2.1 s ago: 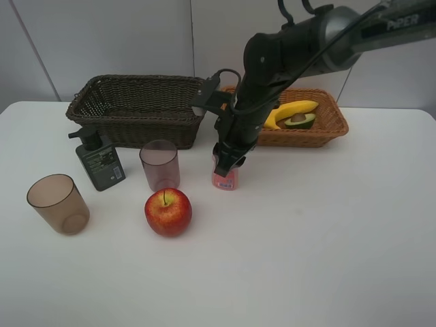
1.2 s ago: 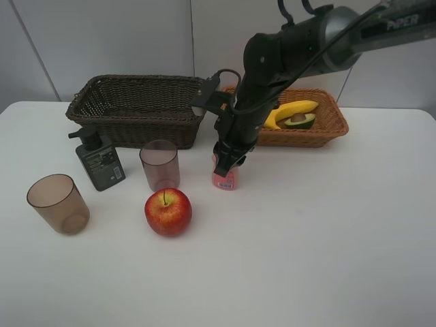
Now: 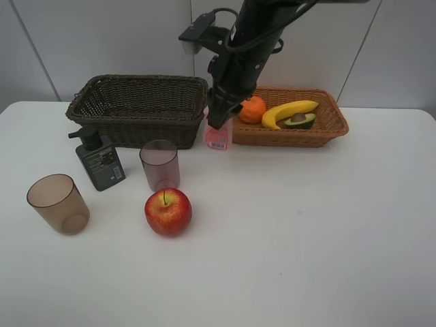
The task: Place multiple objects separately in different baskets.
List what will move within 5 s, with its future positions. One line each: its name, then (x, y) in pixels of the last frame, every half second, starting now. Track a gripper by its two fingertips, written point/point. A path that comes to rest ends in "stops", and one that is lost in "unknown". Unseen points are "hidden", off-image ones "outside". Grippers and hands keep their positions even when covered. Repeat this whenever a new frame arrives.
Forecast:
pink bottle with white cap: (219, 128) (186, 87) (167, 69) (169, 86) (169, 88) (160, 95) (147, 105) stops
right gripper: (213, 127)/(224, 120) (177, 86)/(191, 82) (155, 70)/(171, 67) (157, 91)/(173, 86) (158, 92)/(173, 88) (156, 87)/(170, 91) (153, 80)/(166, 94) (153, 80)/(166, 94) (152, 78)/(166, 90) (149, 70)/(167, 77) (160, 71)/(182, 68)

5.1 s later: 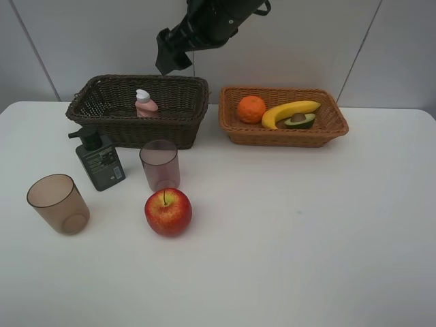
right gripper: (162, 72)/(185, 66) (180, 89)/(225, 69) (181, 123)/(228, 94) (181, 156)/(230, 118) (168, 175)/(217, 139) (156, 193)/(203, 161) (144, 215)/(193, 184) (142, 223)/(190, 194) (145, 233)/(189, 202) (145, 233)/(189, 202) (153, 230)/(183, 205)

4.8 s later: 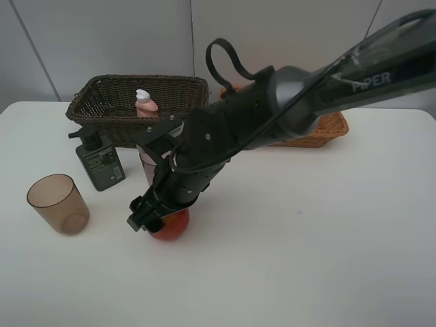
red apple: (167, 217) (167, 217) (172, 222) (195, 227) (238, 183) (274, 123) (295, 78) (302, 74) (303, 76) (308, 92) (315, 112)
right gripper: (153, 230)/(183, 204) (154, 230)/(184, 205) (158, 234)/(189, 209) (182, 235)/(210, 213) (227, 184)/(253, 166) (264, 123)/(288, 109) (284, 79)/(307, 71) (291, 77)/(312, 72) (291, 80)/(313, 74) (286, 77)/(304, 75) (281, 74)/(294, 78)

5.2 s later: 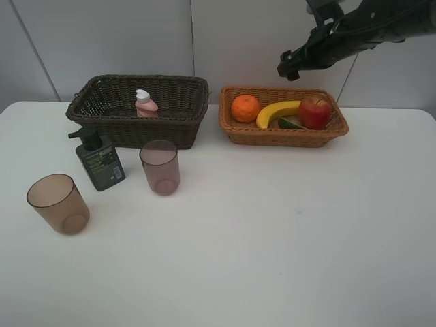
right gripper: (281, 74)/(294, 78) (281, 76)/(294, 80) (286, 76)/(300, 78) (318, 71)/(344, 69) (350, 67)/(388, 59) (406, 108)/(428, 105) outside outside outside outside outside

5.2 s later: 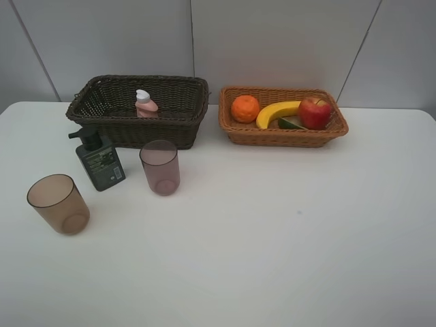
left gripper: outside outside outside outside outside outside outside (3, 92)/(0, 78) (45, 120)/(34, 97) (82, 144)/(70, 119) (101, 160)/(90, 138)

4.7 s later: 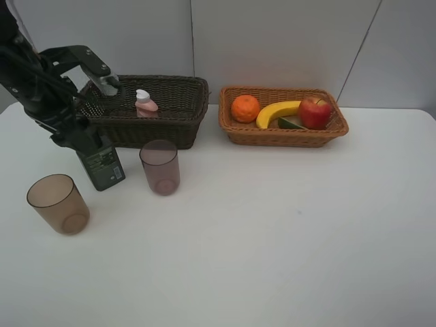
dark green pump bottle: (99, 160) (99, 160) (100, 159) (99, 161) (97, 163) (96, 164) (87, 133) (82, 78) (85, 60) (99, 69) (109, 86)
left gripper: (96, 153)/(85, 129) (105, 166)/(93, 144) (106, 167)/(95, 149) (104, 168)/(94, 150) (103, 168)/(94, 152) (101, 169)/(93, 154) (93, 135)/(84, 124) (91, 80)/(80, 70) (93, 64)/(82, 56) (106, 74)/(96, 66) (116, 91)/(106, 84)

